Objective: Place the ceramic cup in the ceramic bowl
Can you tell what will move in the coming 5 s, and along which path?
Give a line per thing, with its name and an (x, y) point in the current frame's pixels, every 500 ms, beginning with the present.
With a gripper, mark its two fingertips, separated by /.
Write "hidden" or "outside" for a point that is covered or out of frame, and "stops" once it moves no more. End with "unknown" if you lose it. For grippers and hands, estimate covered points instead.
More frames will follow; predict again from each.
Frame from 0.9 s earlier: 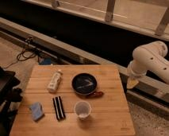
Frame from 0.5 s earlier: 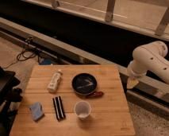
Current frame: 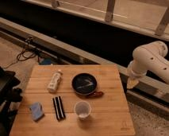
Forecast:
robot gripper: (128, 88)/(127, 82) (125, 89)/(124, 82) (122, 89)/(121, 83) (118, 90)/(117, 83) (115, 90)/(114, 83) (112, 91)/(111, 84) (109, 91)/(107, 84) (105, 92)/(104, 84) (102, 92)/(100, 85) (100, 93)/(98, 85) (98, 95)/(97, 86)

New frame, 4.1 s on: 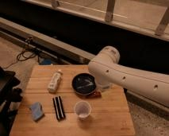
robot gripper: (101, 92)/(100, 85) (99, 94)/(98, 86) (98, 95)/(96, 87) (96, 97)/(95, 88) (94, 98)/(93, 88) (92, 100)/(91, 89) (90, 101)/(89, 90) (88, 103)/(87, 91) (86, 105)/(86, 92) (84, 106)/(84, 93) (82, 108)/(82, 94)

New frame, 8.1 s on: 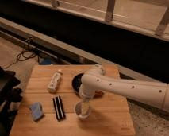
translucent white cup: (83, 110) (83, 110) (83, 110) (82, 109) (82, 105) stops
robot gripper: (84, 115)/(84, 102) (83, 115)/(83, 106) (82, 112)/(82, 106) (81, 105)/(81, 102) (81, 95)/(81, 94) (81, 92)/(81, 89) (82, 93)/(81, 89) (82, 99)/(81, 91) (82, 104)/(81, 93) (82, 107)/(81, 98) (81, 106)/(80, 100)

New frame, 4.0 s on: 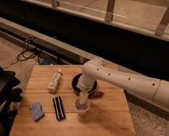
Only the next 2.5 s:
translucent white cup: (82, 105) (82, 105) (82, 105) (82, 103) (82, 99) (82, 96)
robot gripper: (82, 104)/(81, 93) (82, 107)/(81, 98) (81, 106)/(80, 100) (80, 101)/(80, 98) (80, 96)/(80, 94) (79, 92)/(79, 90)

